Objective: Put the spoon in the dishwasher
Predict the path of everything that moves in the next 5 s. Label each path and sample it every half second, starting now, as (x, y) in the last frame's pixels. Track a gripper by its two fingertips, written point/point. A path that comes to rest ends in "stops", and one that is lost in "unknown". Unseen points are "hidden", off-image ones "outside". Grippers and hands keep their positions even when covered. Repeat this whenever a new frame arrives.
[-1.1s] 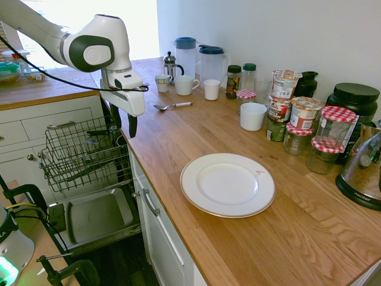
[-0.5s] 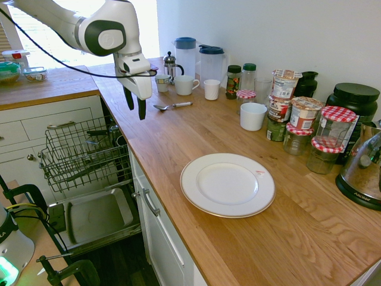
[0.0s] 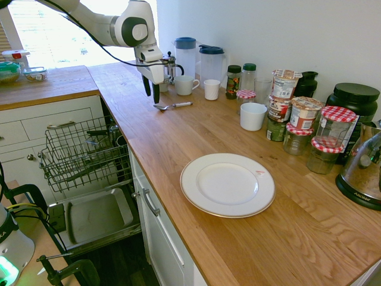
metal spoon with white handle: (173, 105) (173, 105) (173, 105) (173, 105) (173, 105) (172, 105) (170, 101) (167, 97) (157, 97) (124, 107) (92, 117)
gripper: (157, 102)/(150, 96) (168, 101)/(162, 94) (172, 106)/(168, 100) (174, 108)/(170, 102) (174, 110)/(170, 103) (174, 110)/(170, 103) (176, 109)/(174, 105) (175, 107)/(175, 106) (162, 90)/(162, 89) (125, 93)/(124, 92) (95, 115)/(94, 114)

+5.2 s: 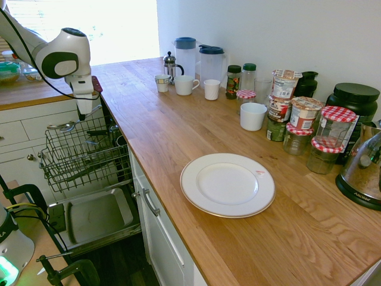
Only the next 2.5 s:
metal spoon with white handle: (79, 120) (79, 136) (84, 154) (87, 160) (88, 161) (86, 166)
gripper: (84, 118)/(83, 118) (79, 137)/(79, 136) (83, 153)/(83, 152) (87, 158)/(87, 158) (87, 159)/(86, 158) (81, 156)/(80, 153)

